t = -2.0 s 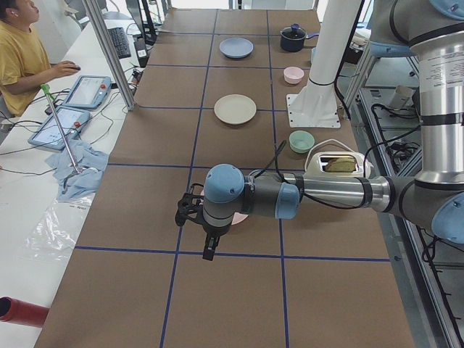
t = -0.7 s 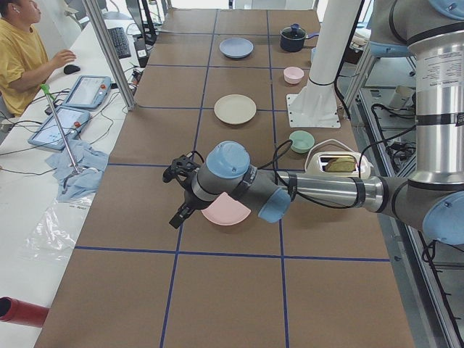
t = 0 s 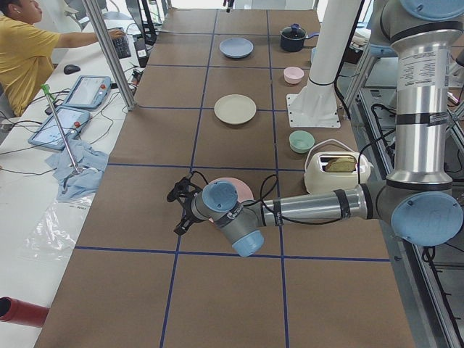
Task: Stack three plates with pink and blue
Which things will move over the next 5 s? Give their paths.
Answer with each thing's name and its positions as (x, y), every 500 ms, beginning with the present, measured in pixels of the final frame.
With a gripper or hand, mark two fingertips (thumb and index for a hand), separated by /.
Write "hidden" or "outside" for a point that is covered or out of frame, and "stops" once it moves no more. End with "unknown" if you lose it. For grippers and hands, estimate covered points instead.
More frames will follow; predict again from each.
pink plate: (228, 197) (226, 197) (229, 194) (231, 191) (230, 178) (224, 141) (222, 112) (231, 106) stops
person's hand: (118, 31)/(125, 33) (116, 34)/(122, 35) (100, 45)/(107, 47) (84, 56)/(91, 59) (72, 65)/(80, 67) stops
robot's left gripper: (180, 227)/(196, 208) (206, 233)/(215, 213) (215, 233)/(222, 213) (219, 225)/(222, 216) (222, 207)/(223, 206) (210, 163)/(210, 162) (221, 121)/(221, 120) (229, 115)/(229, 114) (223, 122)/(226, 112) (200, 150)/(211, 136) (195, 157)/(207, 144)
robot's right gripper: (227, 15)/(223, 10) (226, 20)/(223, 14) (226, 20)/(223, 15) (226, 20)/(223, 15) (226, 20)/(223, 14) (226, 20)/(223, 14) (227, 20)/(223, 14) (226, 20)/(223, 14) (227, 21)/(224, 16) (231, 36)/(229, 31) (236, 43)/(235, 39)

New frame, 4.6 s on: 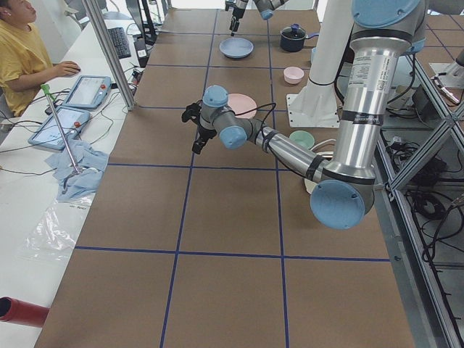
blue plate: (236, 48) (236, 49) (236, 50) (233, 56) (227, 70) (222, 84) (227, 92) (231, 101) (235, 107) stops
robot's left gripper: (198, 152)/(210, 139) (194, 157)/(207, 144) (195, 158)/(207, 144) (195, 159)/(207, 145) (194, 159)/(207, 145) (194, 160)/(207, 146) (194, 160)/(207, 146) (194, 160)/(207, 146) (192, 168)/(203, 153) (190, 195)/(199, 177) (191, 239)/(203, 218)
robot's right gripper: (231, 38)/(230, 33) (237, 44)/(235, 39) (236, 43)/(236, 42) (225, 40)/(225, 39) (217, 50)/(217, 50) (223, 76)/(223, 76) (233, 89)/(233, 89) (235, 91)/(235, 88) (219, 67)/(219, 59) (211, 29)/(207, 22) (231, 17)/(226, 10)

